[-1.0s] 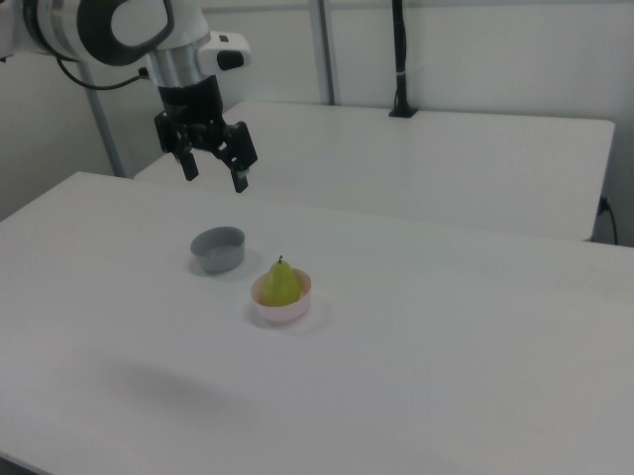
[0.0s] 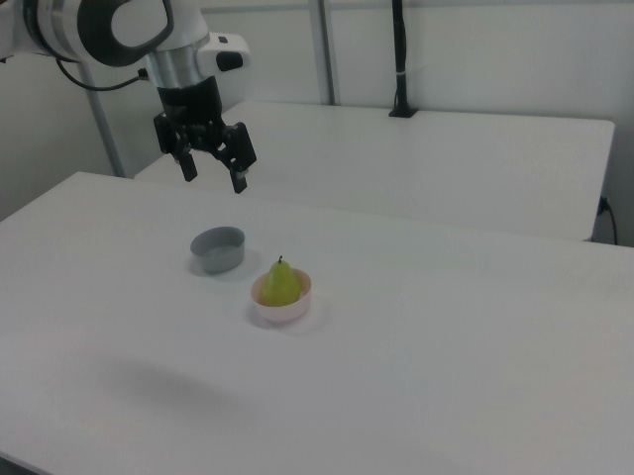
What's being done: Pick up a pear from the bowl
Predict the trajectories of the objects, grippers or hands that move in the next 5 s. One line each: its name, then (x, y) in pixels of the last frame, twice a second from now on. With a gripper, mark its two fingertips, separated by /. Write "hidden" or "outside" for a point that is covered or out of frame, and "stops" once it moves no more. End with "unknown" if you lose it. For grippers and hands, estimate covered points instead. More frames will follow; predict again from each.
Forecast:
green pear: (281, 286) (281, 286) (281, 286) (281, 286) (281, 286) (280, 286) (279, 286) (276, 273) (271, 248) (275, 228) (306, 228)
gripper: (240, 190)/(195, 179) (248, 197)/(198, 191) (274, 205)/(220, 209) (298, 223)/(249, 228) (296, 254)/(249, 255) (298, 267)/(254, 268) (291, 276)/(261, 277) (289, 274)/(266, 275) (282, 245)/(258, 245) (281, 214)/(255, 213) (321, 209)/(293, 211)

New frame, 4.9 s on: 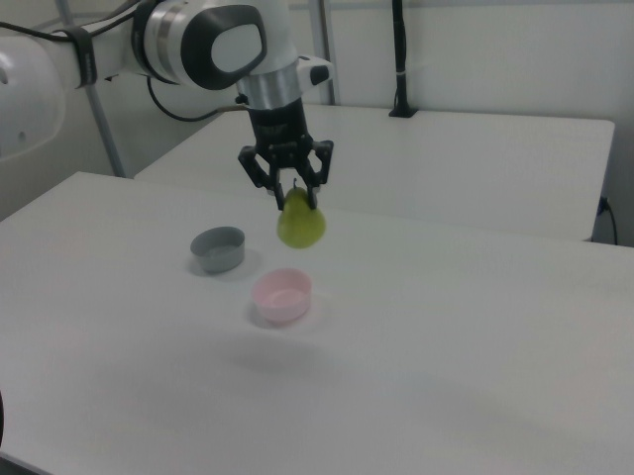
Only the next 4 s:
green pear: (300, 221) (331, 258) (361, 295) (385, 324) stops
gripper: (312, 205)/(284, 207) (361, 238)/(333, 239) (397, 286)/(369, 285) (398, 312)/(372, 309) (410, 295)/(362, 289) (381, 249)/(329, 243) (302, 204)/(254, 191) (248, 186)/(201, 174) (254, 179)/(207, 167)

